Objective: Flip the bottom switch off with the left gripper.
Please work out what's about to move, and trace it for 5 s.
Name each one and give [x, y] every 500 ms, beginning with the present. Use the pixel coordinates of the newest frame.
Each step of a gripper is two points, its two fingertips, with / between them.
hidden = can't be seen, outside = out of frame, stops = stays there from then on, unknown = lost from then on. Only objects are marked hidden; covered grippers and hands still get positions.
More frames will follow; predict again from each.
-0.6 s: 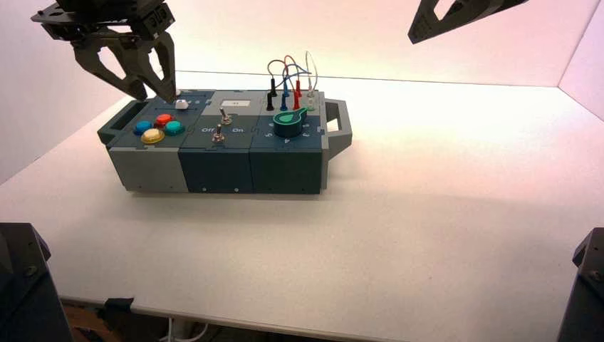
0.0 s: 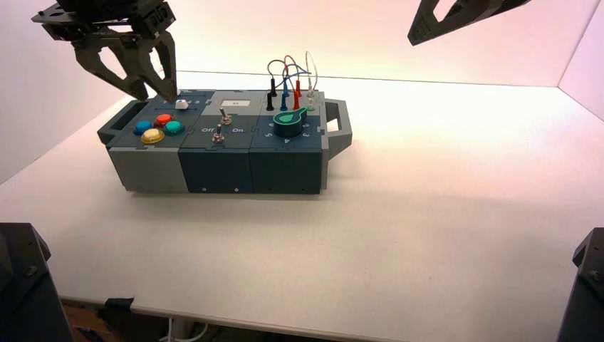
robot's left gripper: [121, 92]/[180, 100] [138, 85]/[197, 87] [174, 111]/[226, 113] [191, 108]/[235, 109] [219, 108]/[229, 108] [224, 131]/[232, 131] [229, 126]/[236, 126] [229, 125]/[237, 125] [230, 125]/[236, 125] [224, 127]/[227, 128] [214, 124]/[216, 124]
robot's right gripper: [412, 34]/[470, 16] [399, 57]/[457, 41] [393, 62]/[453, 51] [391, 72]/[412, 69] [386, 99]/[395, 98] [376, 96]/[385, 95] [347, 101]/[355, 100] [340, 111]/[344, 110] [333, 118]/[336, 117] stops

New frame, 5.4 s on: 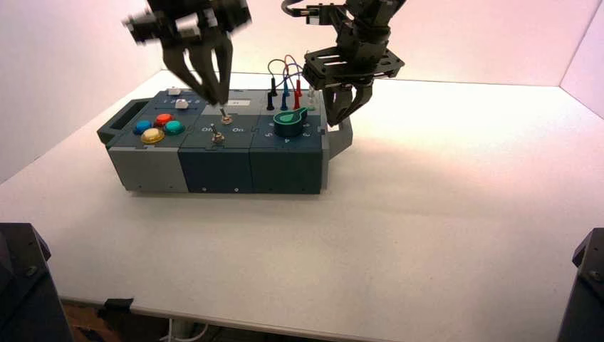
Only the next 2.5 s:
robot's left gripper: [209, 100]/[225, 101] [158, 43]/[194, 42] [122, 53]/[171, 54] [115, 58]/[169, 60] [110, 71]/[165, 75] [114, 89]/[168, 94]
robot's right gripper: [333, 119]/[336, 119] [340, 104]/[343, 103] [353, 36]/[405, 31] [437, 46]/[503, 38] [452, 59]/[517, 48] [452, 55]/[518, 44]

